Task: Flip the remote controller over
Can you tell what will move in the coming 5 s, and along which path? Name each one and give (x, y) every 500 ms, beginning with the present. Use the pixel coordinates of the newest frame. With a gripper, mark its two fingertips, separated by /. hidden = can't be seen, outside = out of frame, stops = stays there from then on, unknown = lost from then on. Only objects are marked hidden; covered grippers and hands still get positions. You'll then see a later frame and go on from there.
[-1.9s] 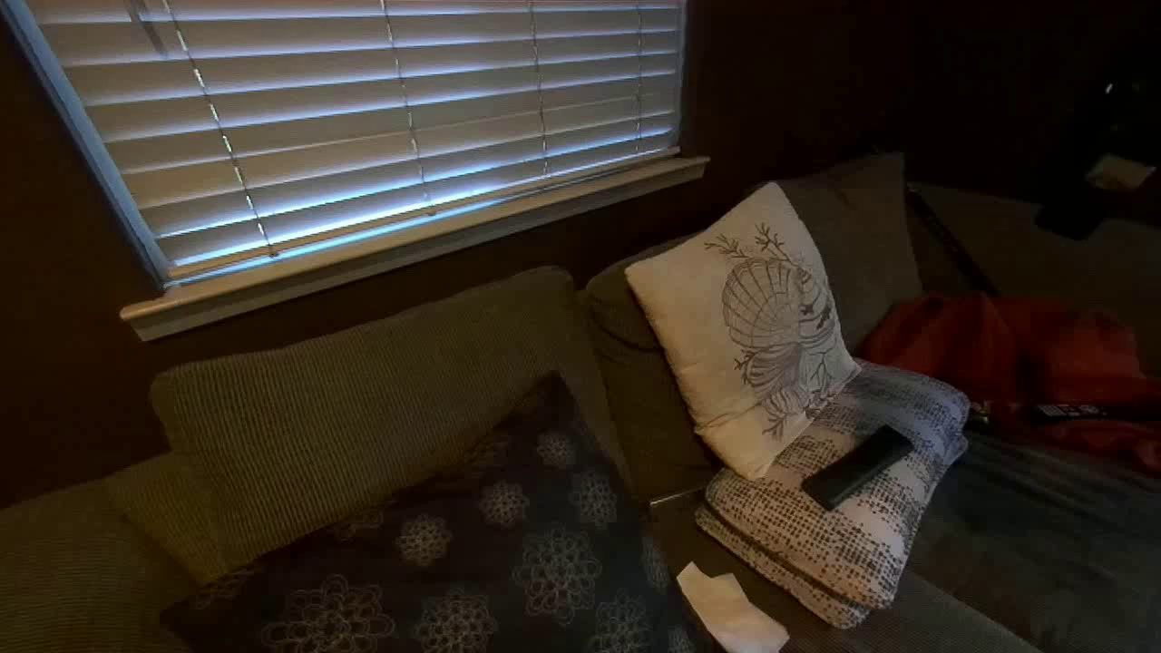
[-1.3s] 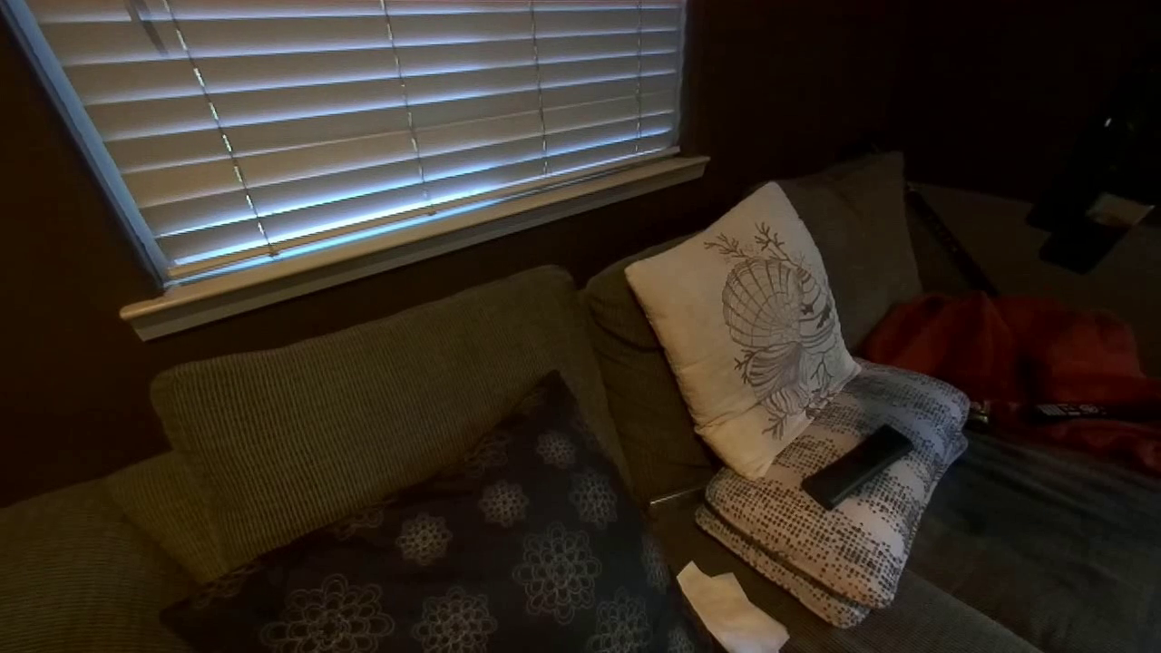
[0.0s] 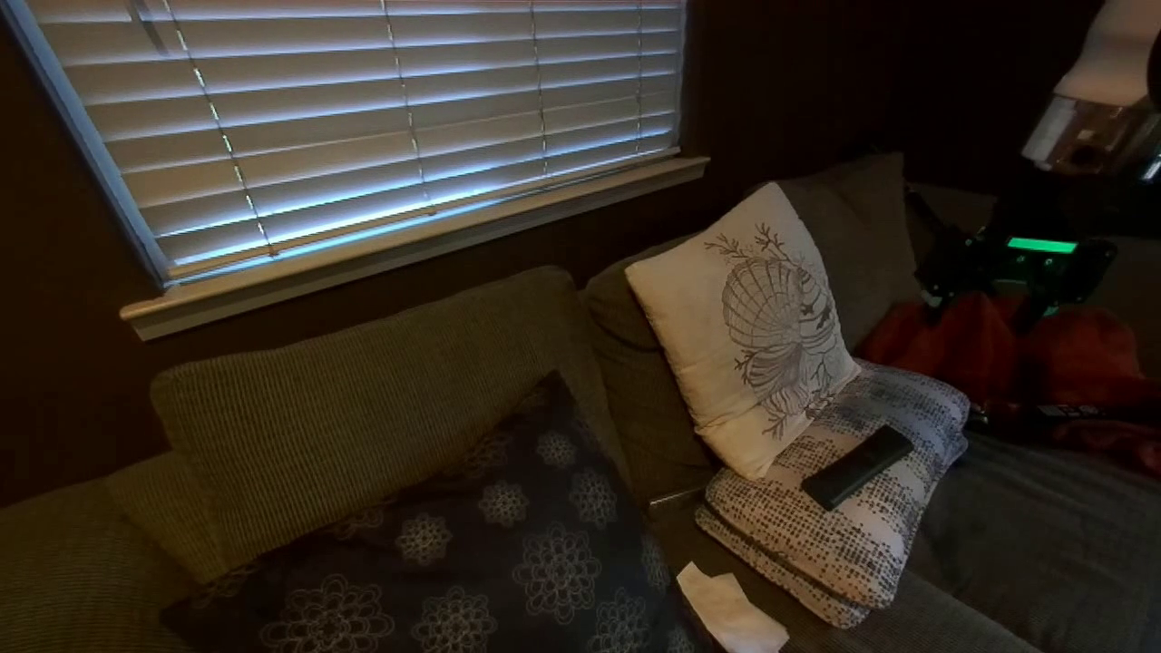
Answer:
gripper: (1011, 329)/(928, 323) (1008, 335)/(924, 327) (1015, 373)/(929, 355) (996, 405)/(914, 385) (995, 433)/(916, 412) (981, 438)/(907, 416) (986, 441)/(912, 417) (961, 441)/(892, 416) (940, 449)/(875, 425) (926, 455)/(864, 431) (906, 459)/(863, 440)

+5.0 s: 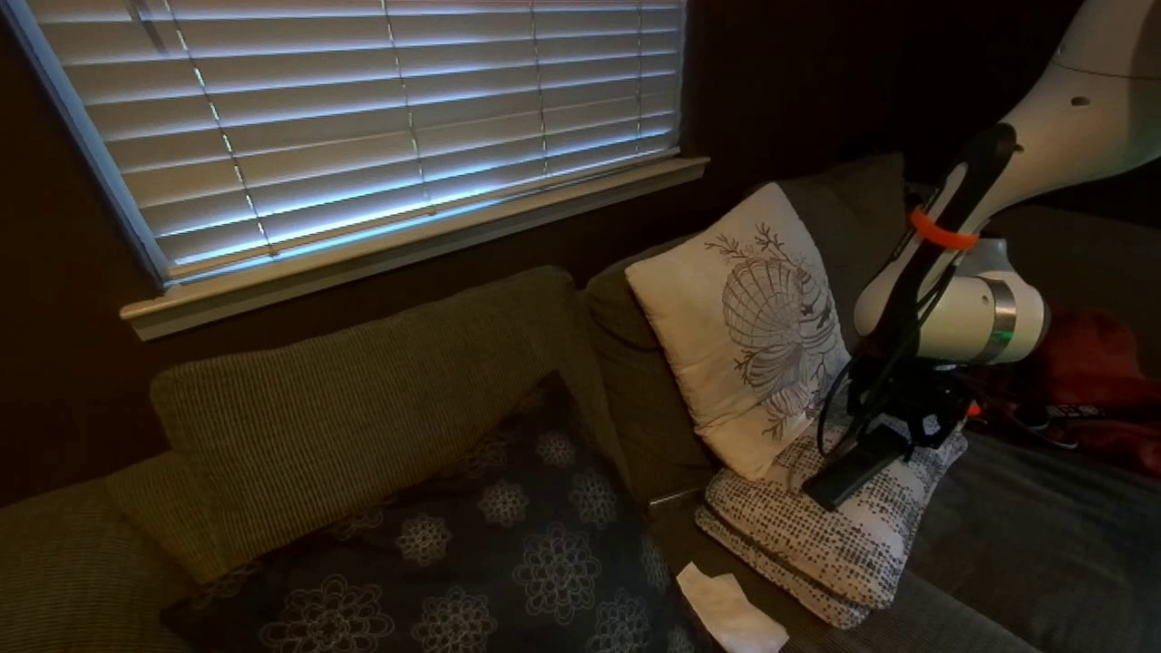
black remote controller: (856, 466) (860, 470) (858, 470) (867, 460) (900, 426) (895, 403) (891, 379) (888, 371) (871, 376) hidden hidden
gripper: (906, 459)/(863, 440) (903, 458)/(858, 438) (898, 457)/(863, 441) (907, 447)/(872, 431) (944, 405)/(908, 390) (954, 344)/(918, 332) (935, 335)/(899, 325) (924, 325)/(889, 319) (903, 319)/(869, 312) (882, 328)/(850, 322) (869, 332)/(837, 326)

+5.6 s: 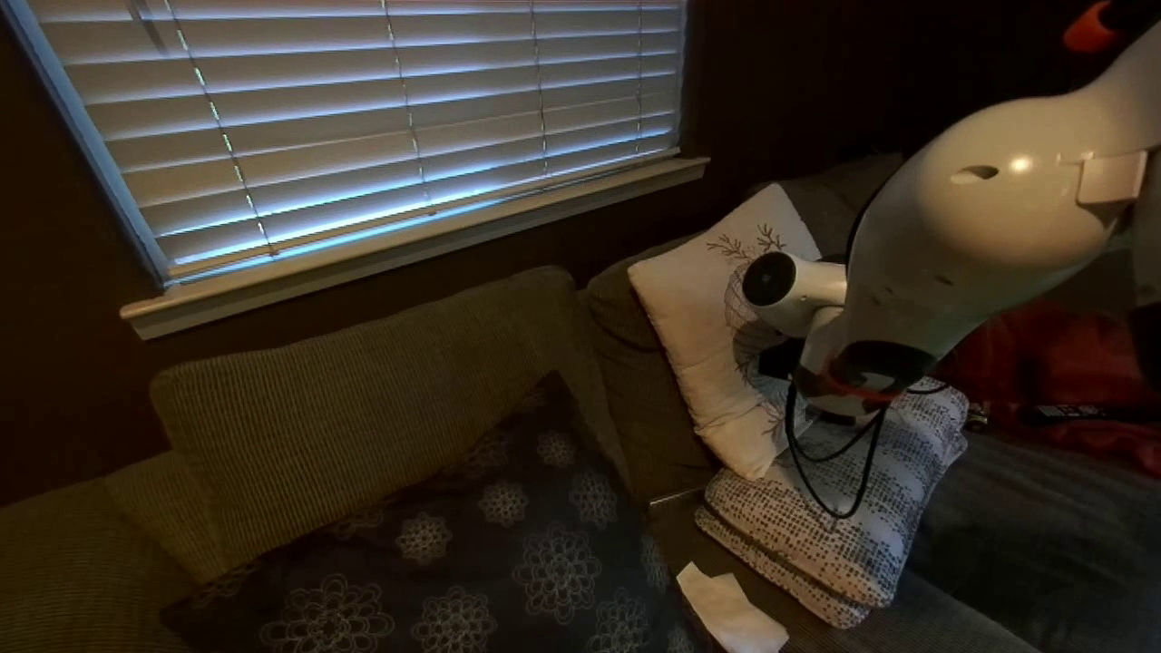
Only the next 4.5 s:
gripper: (857, 344)/(825, 339) (844, 354)/(812, 351) (835, 381)/(801, 375) (851, 422)/(815, 413) (863, 422)/(805, 405) (867, 410)/(803, 396) (933, 385)/(859, 388) (966, 348)/(901, 367) (955, 328)/(913, 361) (910, 302)/(885, 342)

